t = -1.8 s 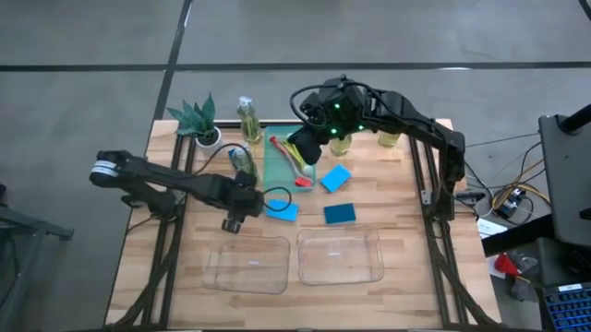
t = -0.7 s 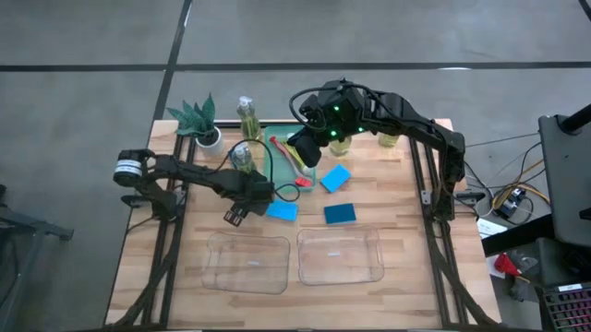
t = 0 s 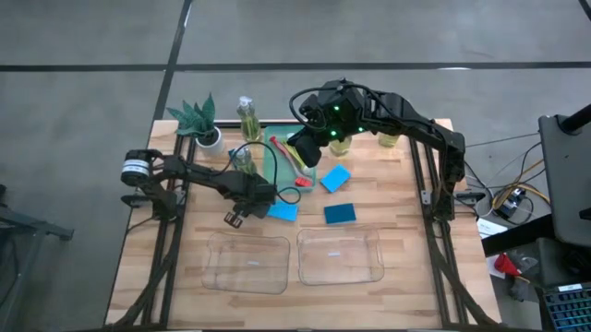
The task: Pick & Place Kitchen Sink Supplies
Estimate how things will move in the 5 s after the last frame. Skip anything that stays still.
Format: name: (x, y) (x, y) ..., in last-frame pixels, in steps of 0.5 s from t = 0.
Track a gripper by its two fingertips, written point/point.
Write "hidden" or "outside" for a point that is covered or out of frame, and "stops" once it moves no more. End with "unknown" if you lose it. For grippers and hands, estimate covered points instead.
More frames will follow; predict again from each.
blue dish brush: (231, 173) (231, 173) (226, 175) (237, 166) (246, 166) (253, 164) (255, 162) (256, 161) (263, 153) (272, 144) (280, 140)
robot's left gripper: (250, 204)/(247, 208) (247, 201)/(244, 205) (246, 199)/(245, 204) (251, 183)/(251, 189) (254, 160)/(255, 166) (255, 146)/(255, 152) (256, 143)/(256, 149) (256, 143)/(256, 149) (256, 139)/(256, 146) (241, 120)/(245, 133) (233, 115)/(237, 129)
robot's right gripper: (289, 143)/(290, 142) (289, 143)/(290, 141) (289, 143)/(290, 141) (297, 150)/(298, 148) (289, 164)/(290, 162) (265, 172)/(267, 161) (254, 170)/(257, 157) (252, 168)/(254, 160) (253, 165)/(254, 162) (262, 156)/(263, 154) (281, 140)/(283, 138)

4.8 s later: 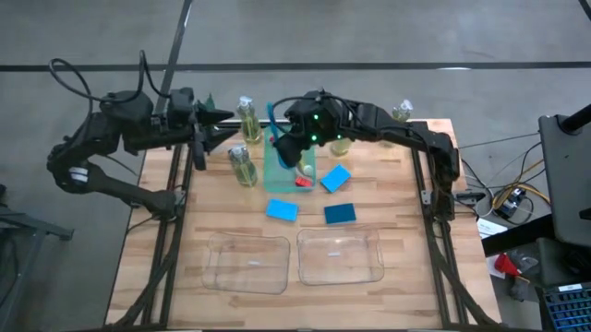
blue dish brush: (278, 138) (283, 142) (287, 147) (289, 150) (283, 157) (276, 165) stops
robot's right gripper: (275, 144)/(277, 142) (284, 144)/(287, 143) (285, 152)/(287, 151) (288, 157)/(290, 157) (288, 158)/(292, 157) (280, 153)/(286, 151) (283, 137)/(286, 135) (297, 121)/(297, 121) (305, 130)/(305, 130) (316, 133)/(316, 133) (337, 157)/(337, 157)

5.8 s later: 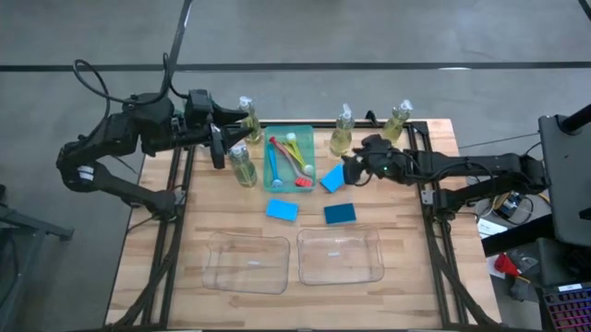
robot's right gripper: (341, 155)/(352, 150) (357, 139)/(370, 137) (385, 140)/(402, 140) (392, 137)/(410, 138) (397, 128)/(414, 132) (399, 121)/(415, 125) (391, 121)/(405, 123) (391, 120)/(406, 122) (392, 120)/(408, 124) (395, 119)/(414, 123) (396, 118)/(412, 122)

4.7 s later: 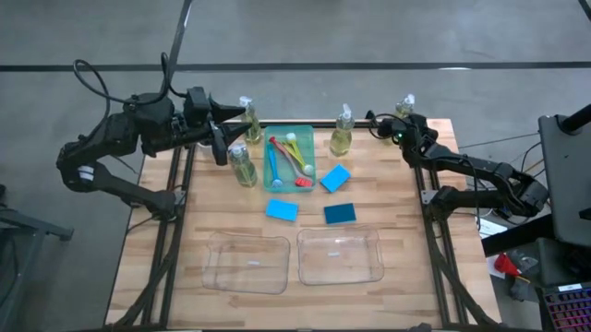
robot's right gripper: (395, 118)/(413, 122) (396, 118)/(411, 121) (395, 122)/(402, 123) (378, 135)/(378, 135) (369, 137)/(370, 137) (372, 110)/(374, 112) (382, 101)/(391, 98) (389, 91)/(407, 87) (390, 110)/(409, 105) (389, 118)/(408, 114) (392, 116)/(412, 114)

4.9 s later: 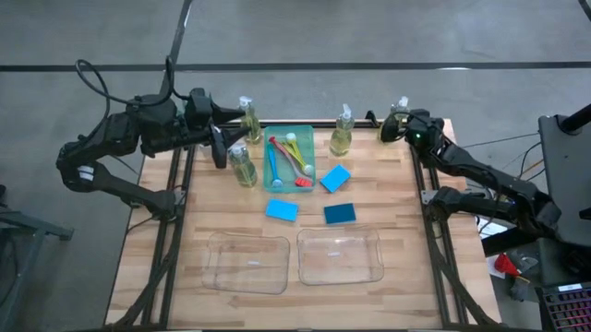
robot's right gripper: (392, 116)/(412, 114) (394, 112)/(413, 112) (396, 109)/(415, 110) (397, 109)/(416, 110) (398, 109)/(414, 110) (401, 109)/(408, 110) (402, 108)/(416, 110) (397, 106)/(409, 112) (391, 107)/(401, 112) (385, 111)/(396, 113) (397, 113)/(413, 113)

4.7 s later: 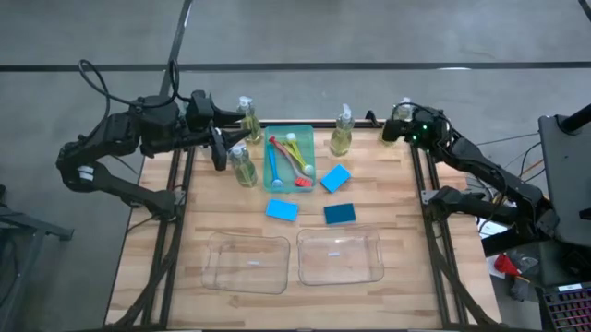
robot's left gripper: (244, 117)/(250, 130) (244, 117)/(250, 131) (244, 117)/(250, 131) (244, 117)/(250, 131) (244, 118)/(250, 131) (244, 118)/(250, 132) (240, 120)/(247, 133) (225, 113)/(231, 126) (205, 106)/(210, 119) (205, 106)/(211, 121) (203, 102)/(210, 117)
robot's right gripper: (387, 121)/(400, 121) (398, 113)/(415, 113) (400, 109)/(417, 110) (402, 104)/(418, 107) (399, 110)/(414, 112) (400, 108)/(417, 112) (398, 106)/(414, 111) (390, 109)/(404, 112) (382, 113)/(394, 115) (384, 113)/(398, 113) (383, 113)/(400, 112)

